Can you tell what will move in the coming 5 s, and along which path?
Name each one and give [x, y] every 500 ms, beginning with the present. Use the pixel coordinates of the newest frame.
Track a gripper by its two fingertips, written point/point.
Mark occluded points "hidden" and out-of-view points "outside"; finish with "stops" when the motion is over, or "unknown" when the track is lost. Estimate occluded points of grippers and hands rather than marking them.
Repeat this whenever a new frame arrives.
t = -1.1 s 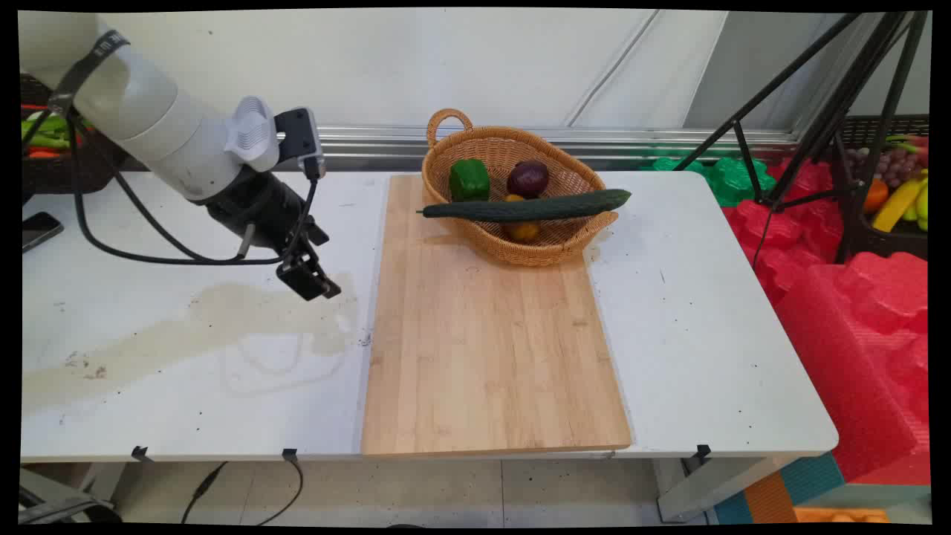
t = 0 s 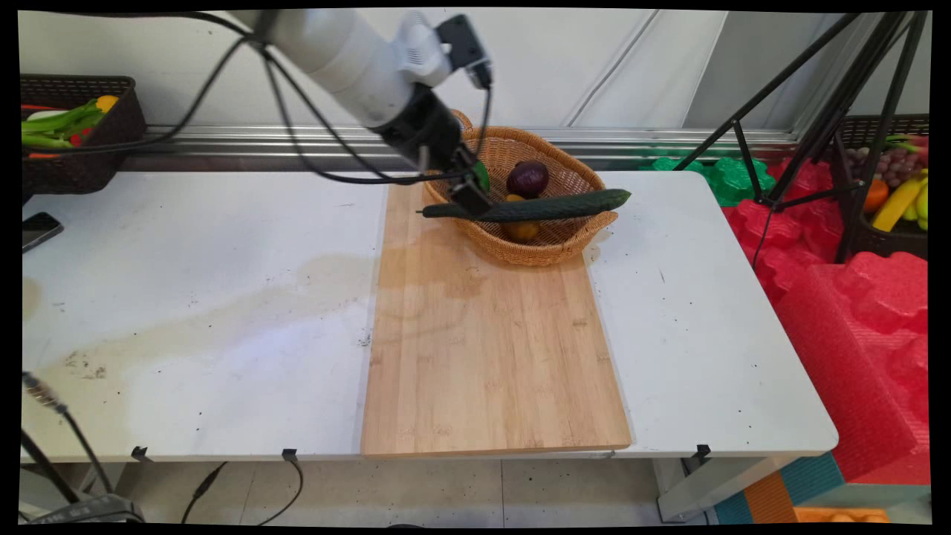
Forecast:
long dark green cucumber: [528, 208] [528, 208] [528, 208] [528, 207] [523, 202] [513, 192] [498, 198] [474, 247] [471, 287] [479, 318] [488, 338]
black robot gripper: [477, 213]/[489, 201] [521, 208]/[523, 188] [544, 215]/[538, 187] [547, 223]/[541, 197] [542, 213]/[538, 194] [538, 201]/[532, 182] [530, 203]/[522, 184] [513, 246]/[501, 227] [515, 281]/[500, 263] [522, 307]/[505, 290] [529, 327]/[512, 310]

